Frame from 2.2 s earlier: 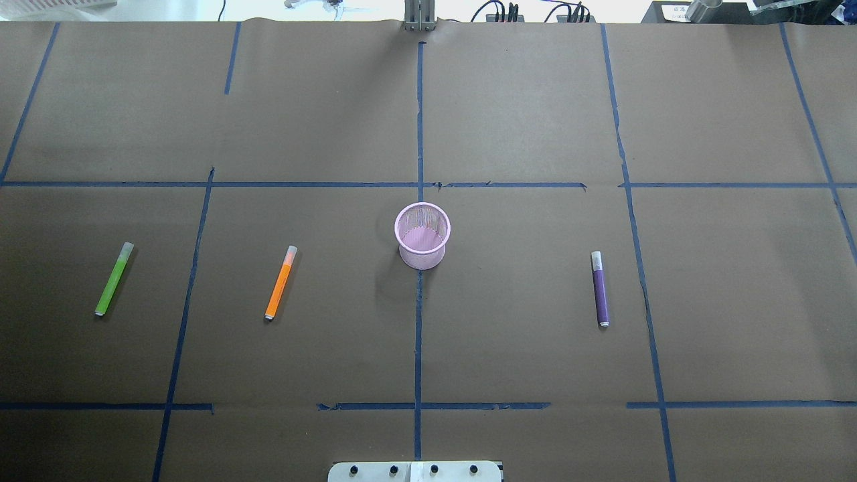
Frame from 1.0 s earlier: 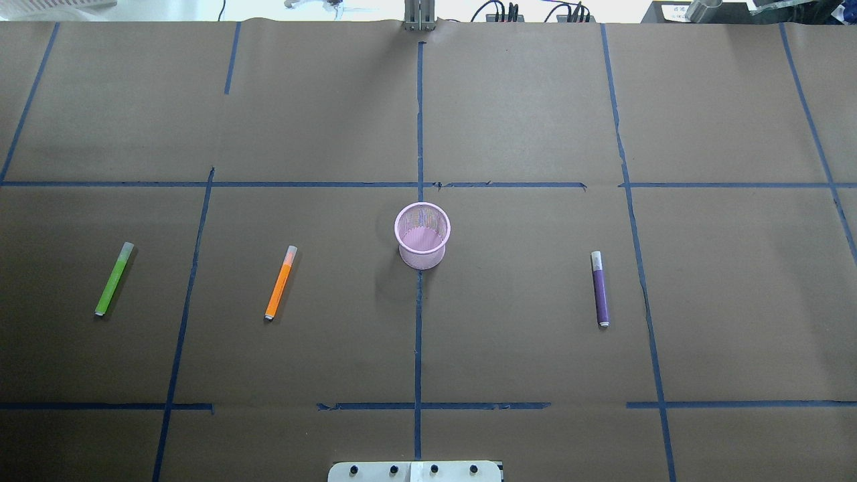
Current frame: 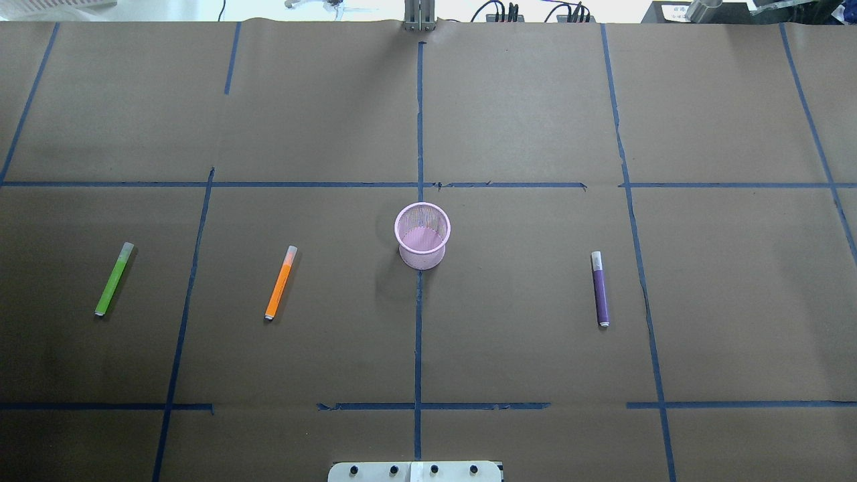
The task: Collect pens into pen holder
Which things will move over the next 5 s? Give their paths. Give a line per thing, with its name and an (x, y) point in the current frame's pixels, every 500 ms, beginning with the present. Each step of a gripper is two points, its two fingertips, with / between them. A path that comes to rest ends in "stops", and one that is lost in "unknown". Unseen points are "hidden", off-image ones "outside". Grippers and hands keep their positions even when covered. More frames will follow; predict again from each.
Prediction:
green pen: (114, 280) (114, 280) (114, 280) (114, 280) (114, 281) (118, 278) (153, 251) (252, 195) (355, 184) (406, 173) (425, 184)
robot's left gripper: outside (23, 241)/(68, 251) (81, 250)/(125, 260) (101, 260)/(136, 269) (112, 264)/(136, 270) (120, 267)/(128, 269) (159, 237)/(167, 239) (261, 180)/(269, 184) (357, 169)/(366, 174) (405, 160)/(414, 165) (427, 166)/(436, 170)

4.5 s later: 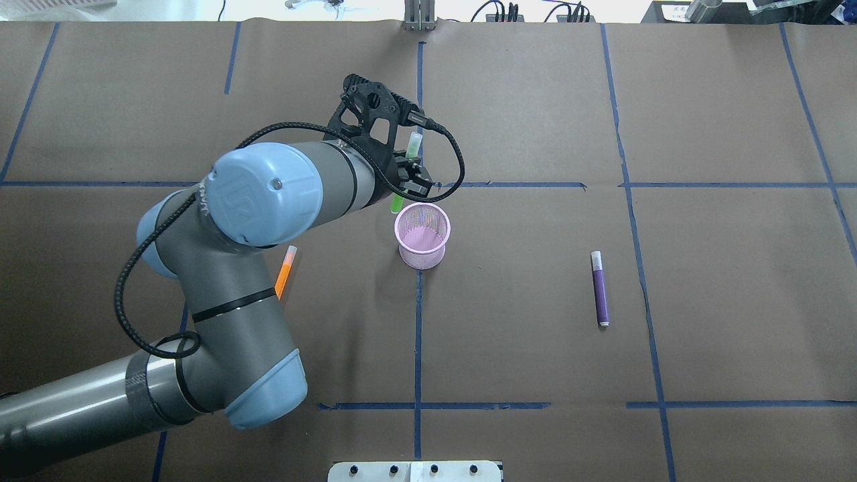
green pen: (406, 173) (425, 184) (432, 201) (430, 220) (428, 236) stops
robot's left gripper: (405, 160)/(414, 165) (427, 166)/(436, 170) (429, 181)/(439, 185) (415, 187)/(443, 196) (392, 192)/(444, 204) (350, 169)/(403, 176) (298, 174)/(351, 174) (286, 171)/(339, 169) stops

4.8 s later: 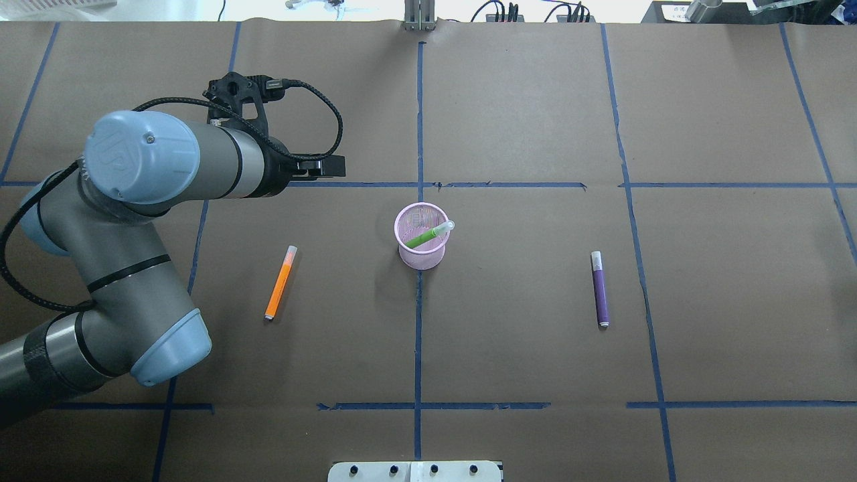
yellow pen: hidden hidden hidden hidden hidden hidden hidden hidden (818, 182) (722, 165) (582, 142)
robot's left gripper: (286, 172)/(338, 170) (286, 171)/(338, 169) (286, 171)/(338, 169) (286, 171)/(338, 169) (286, 171)/(338, 168) (285, 171)/(337, 169) (285, 171)/(337, 169) (285, 171)/(337, 169) (286, 174)/(338, 172) (281, 181)/(331, 179) (270, 190)/(317, 189)
robot's right gripper: outside outside outside outside outside outside outside outside (840, 194)/(847, 192) (723, 153)/(731, 151) (576, 136)/(585, 136)

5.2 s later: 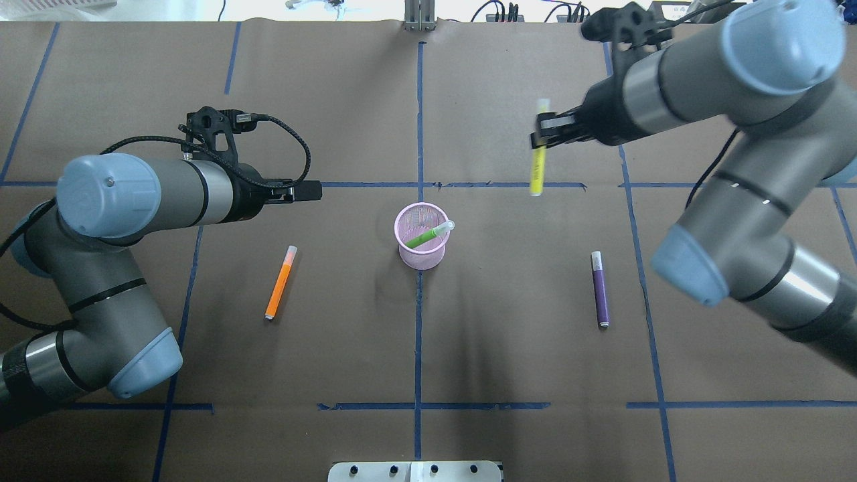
yellow pen: (540, 147) (475, 164) (424, 181) (422, 205) (420, 225) stops
robot's left gripper: (272, 191)/(319, 191) (280, 195)/(326, 200) (281, 196)/(325, 203) (282, 196)/(325, 203) (285, 203)/(328, 210) (282, 224)/(327, 230) (273, 245)/(319, 256) (270, 250)/(316, 267) (267, 258)/(312, 274) (271, 262)/(305, 275) (274, 266)/(299, 276)
robot's right gripper: (534, 143)/(543, 142) (455, 164)/(465, 164) (420, 176)/(430, 176) (414, 192)/(424, 192) (408, 196)/(434, 194) (405, 183)/(447, 181) (467, 127)/(510, 132) (517, 118)/(558, 127) (520, 122)/(564, 132) stops

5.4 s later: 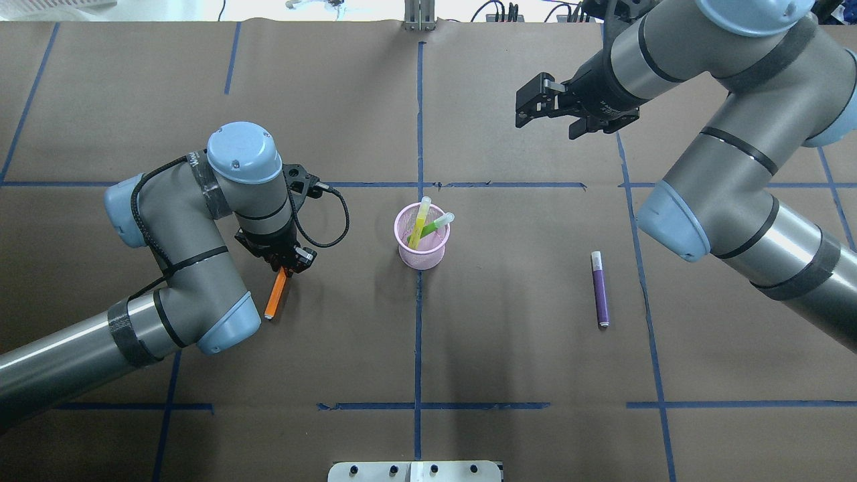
orange pen: (280, 283) (288, 274) (317, 250) (361, 216) (404, 182) (411, 197) (411, 221) (411, 234) stops
robot's left gripper: (278, 268)/(293, 274) (285, 268)/(293, 271) (320, 221)/(329, 223) (359, 152)/(368, 152) (400, 161)/(410, 160) (409, 172)/(418, 171) (404, 178)/(413, 177) (382, 181)/(421, 178) (365, 163)/(416, 156) (334, 148)/(385, 139) (329, 145)/(380, 136)
robot's right gripper: (519, 123)/(567, 134) (519, 122)/(568, 133) (529, 120)/(579, 131) (565, 119)/(616, 135) (579, 123)/(629, 140) (581, 125)/(632, 142) (583, 126)/(633, 143) (584, 129)/(635, 145) (584, 174)/(633, 188) (574, 227)/(621, 238) (574, 256)/(617, 264)

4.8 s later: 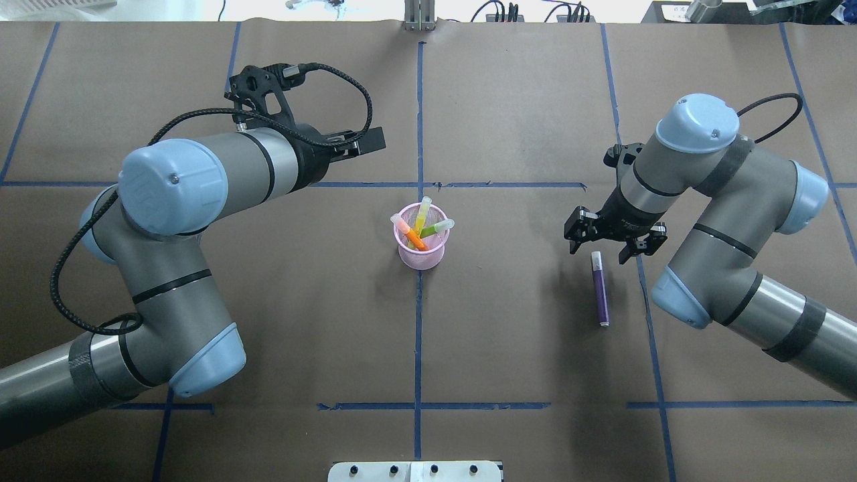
purple pen: (600, 289) (600, 289) (600, 289) (600, 289) (595, 288) (562, 260) (521, 226) (464, 183) (428, 183) (424, 199) (424, 205)
robot's left gripper: (330, 146)/(380, 137) (329, 146)/(379, 136) (325, 148)/(375, 139) (324, 149)/(374, 140) (324, 149)/(374, 140) (324, 149)/(374, 140) (314, 153)/(363, 145) (292, 162)/(340, 154) (281, 165)/(328, 158) stops
robot's right gripper: (573, 251)/(618, 260) (575, 263)/(617, 271) (578, 273)/(612, 279) (579, 278)/(610, 283) (589, 282)/(599, 283) (576, 270)/(585, 271) (514, 217)/(524, 218) (459, 175)/(469, 176) (424, 176)/(435, 177) (421, 189)/(431, 190) (422, 190)/(433, 191)

